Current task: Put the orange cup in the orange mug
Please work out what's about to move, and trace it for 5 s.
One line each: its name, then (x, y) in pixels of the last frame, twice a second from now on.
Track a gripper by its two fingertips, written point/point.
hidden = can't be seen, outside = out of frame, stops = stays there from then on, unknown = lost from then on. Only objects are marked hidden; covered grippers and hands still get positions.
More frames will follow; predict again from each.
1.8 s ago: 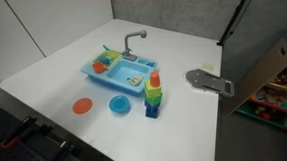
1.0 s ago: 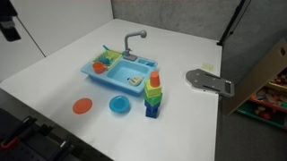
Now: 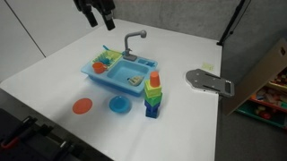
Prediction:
small orange cup: (155, 79) (155, 79) (155, 79) (155, 79) (155, 79) (155, 79) (154, 79) (153, 69) (137, 67) (120, 65) (103, 63)
gripper: (111, 30)/(95, 27) (148, 42)/(134, 36) (164, 63)/(151, 53) (164, 65)/(152, 55) (165, 75)/(153, 63) (163, 84)/(152, 71) (161, 81)/(155, 74) (161, 71)/(156, 66) (146, 68)/(141, 63) (126, 70)/(122, 66) (109, 64)/(105, 61)

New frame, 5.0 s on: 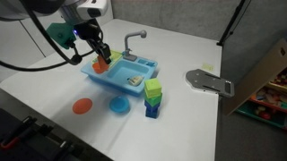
small orange cup: (103, 63) (100, 62) (97, 61) (93, 58) (94, 60) (96, 61) (97, 64) (98, 65) stops
gripper: (109, 64)/(105, 61) (108, 63)/(103, 60) (103, 62)/(98, 59) (99, 58)/(94, 56) (99, 59)/(95, 56) (99, 60)/(95, 58) (102, 61)/(98, 59) (103, 62)/(99, 60) (104, 63)/(98, 59) (104, 58)/(94, 51) (102, 48)/(90, 42)

